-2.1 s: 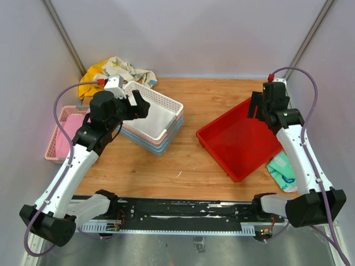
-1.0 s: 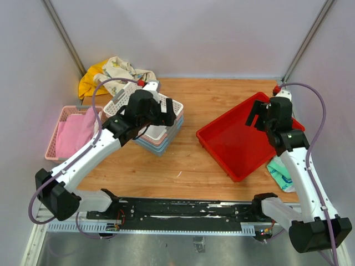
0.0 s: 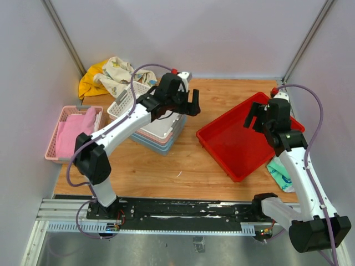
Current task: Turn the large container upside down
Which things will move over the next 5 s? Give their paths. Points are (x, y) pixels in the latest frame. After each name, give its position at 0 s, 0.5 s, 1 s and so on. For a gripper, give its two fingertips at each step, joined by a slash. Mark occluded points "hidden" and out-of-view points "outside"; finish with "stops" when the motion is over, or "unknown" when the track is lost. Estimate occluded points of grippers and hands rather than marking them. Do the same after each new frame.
white perforated basket: (148, 110) (148, 110) (148, 110) (149, 109) (150, 105) (149, 106) (148, 106) (143, 112) (131, 125) stops
empty pink basket: (148, 116) (148, 116) (148, 116) (149, 115) (150, 111) (149, 112) (149, 112) (143, 118) (133, 129) stops
nested blue baskets: (149, 122) (149, 122) (149, 122) (150, 121) (151, 118) (150, 119) (150, 119) (144, 124) (134, 135) stops
robot's left gripper: (184, 107)/(200, 111) (172, 95)/(192, 98) (128, 127)/(147, 119) (138, 126)/(149, 121) (119, 117)/(129, 113) (131, 96)/(150, 90) (154, 95)/(170, 88) (150, 107)/(162, 103) (142, 117)/(158, 115) (147, 118)/(157, 116) (151, 115)/(154, 114)
robot's right gripper: (247, 119)/(266, 124) (248, 120)/(267, 124) (241, 118)/(260, 121) (242, 117)/(260, 121) (242, 118)/(260, 121) (240, 119)/(258, 122) (241, 119)/(258, 122) (241, 119)/(258, 123) stops

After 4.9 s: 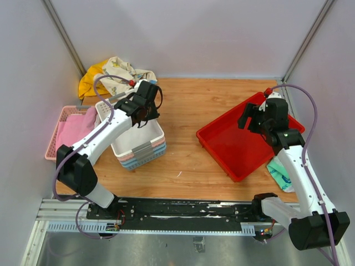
white perforated basket: (130, 125) (129, 115) (143, 65) (197, 58) (199, 79) (195, 95) (188, 94) (183, 95) (179, 101) stops
robot's left gripper: (150, 115)/(154, 114) (145, 107)/(146, 107) (152, 61)/(152, 61) (198, 54)/(198, 54) (197, 71)/(197, 70) (188, 85)/(188, 84) (178, 83)/(178, 82) (162, 90)/(169, 84) (154, 84)/(168, 76) (201, 89)/(217, 92) (200, 105)/(215, 109)
robot's right gripper: (239, 121)/(256, 124) (238, 121)/(256, 124) (239, 121)/(256, 125) (241, 125)/(259, 129) (242, 128)/(259, 132) (241, 128)/(258, 132) (241, 128)/(258, 132) (241, 128)/(258, 132) (240, 128)/(257, 132) (238, 124)/(253, 131) (241, 130)/(256, 137)

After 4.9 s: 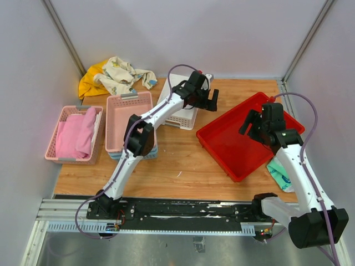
white perforated basket: (179, 101) (168, 98) stops
large red container: (250, 136) (250, 136) (250, 136) (251, 137) (253, 137) (254, 133) (218, 105) (200, 98) (214, 106) (228, 119) (224, 127)
green patterned cloth: (286, 172) (286, 172) (286, 172) (288, 174) (290, 174) (296, 173) stops
robot's left gripper: (200, 106)/(216, 109) (186, 97)/(201, 97) (191, 87)/(209, 88) (182, 96)/(200, 96) (183, 97)/(200, 97) (181, 97)/(199, 98) (175, 88)/(194, 91) (181, 92)/(199, 96) (184, 93)/(201, 96) (190, 101)/(207, 102) (191, 106)/(206, 108)
robot's right gripper: (241, 130)/(256, 137) (240, 124)/(254, 131) (233, 109)/(246, 118) (231, 113)/(232, 115) (227, 116)/(234, 120) (228, 116)/(230, 117) (204, 87)/(206, 89) (200, 80)/(200, 82) (229, 90)/(228, 92) (258, 106)/(253, 118) (255, 118)/(261, 130)

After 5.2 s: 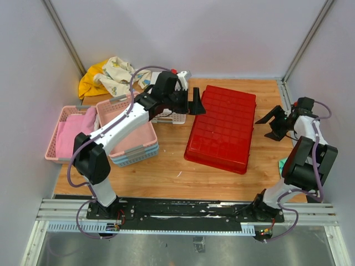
large red container: (222, 129) (222, 129) (228, 127) (239, 125) (240, 121) (242, 114) (242, 114) (261, 114) (268, 113) stops
robot's left gripper: (190, 110)/(205, 112) (190, 121)/(205, 122) (200, 132)/(214, 133) (209, 108)/(222, 108) (183, 104)/(198, 106) (166, 103)/(184, 105) (145, 95)/(165, 95) (144, 97)/(164, 97) (151, 103)/(169, 103) (158, 89)/(176, 87) (148, 91)/(164, 87)
robot's right gripper: (256, 123)/(265, 135) (249, 120)/(261, 130) (246, 128)/(261, 137) (237, 151)/(252, 157) (232, 150)/(248, 157) (222, 125)/(238, 128) (196, 110)/(211, 110) (222, 112)/(238, 114) (228, 105)/(244, 108) (217, 111)/(234, 113) (227, 132)/(245, 135)

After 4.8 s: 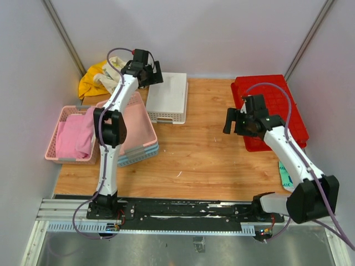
white perforated basket: (168, 98) (182, 98) (216, 100) stops
empty pink basket: (127, 125) (127, 125) (127, 125) (127, 125) (127, 125) (127, 123) (136, 114) (157, 107) (151, 132) (151, 153) (151, 166)
nested blue baskets: (129, 132) (129, 132) (129, 132) (129, 132) (129, 132) (129, 130) (144, 128) (163, 126) stops
robot's left gripper: (146, 86)/(162, 82) (164, 94)/(178, 91) (198, 99)/(211, 97) (190, 93)/(205, 91) (143, 101)/(162, 98) (148, 119)/(153, 118) (145, 109)/(146, 109) (151, 89)/(151, 88) (170, 88)/(170, 88) (171, 102)/(175, 102) (156, 106)/(167, 106)
robot's right gripper: (224, 131)/(242, 133) (230, 132)/(249, 135) (231, 138)/(249, 141) (231, 137)/(249, 140) (227, 130)/(244, 134) (225, 131)/(242, 134) (224, 131)/(241, 134) (225, 131)/(241, 134) (226, 130)/(243, 134) (219, 133)/(235, 135) (181, 147)/(195, 137)

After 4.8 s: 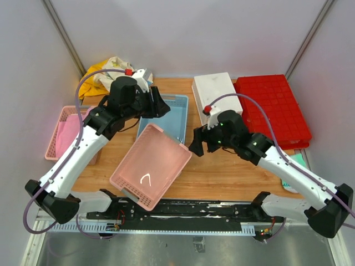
empty pink basket: (151, 166) (154, 164) (191, 134) (226, 114) (245, 111) (222, 119) (200, 146) (197, 163) (198, 163) (202, 164) (204, 165)
nested blue baskets: (163, 126) (163, 126) (163, 125) (163, 125) (161, 124) (147, 119) (137, 116) stops
robot's left gripper: (161, 108)/(170, 108) (154, 106)/(165, 106) (153, 96)/(165, 95) (165, 106)/(178, 106) (177, 124)/(190, 126) (149, 118)/(161, 118) (141, 103)/(156, 102) (138, 93)/(159, 91) (139, 97)/(159, 96) stops
robot's right gripper: (190, 147)/(204, 139) (178, 146)/(184, 140) (201, 131)/(202, 129) (266, 125)/(268, 125) (280, 126)/(282, 127) (255, 126)/(257, 126) (227, 157)/(229, 157) (216, 152)/(228, 147) (199, 187)/(203, 174) (198, 193)/(199, 184) (197, 183)/(197, 182)

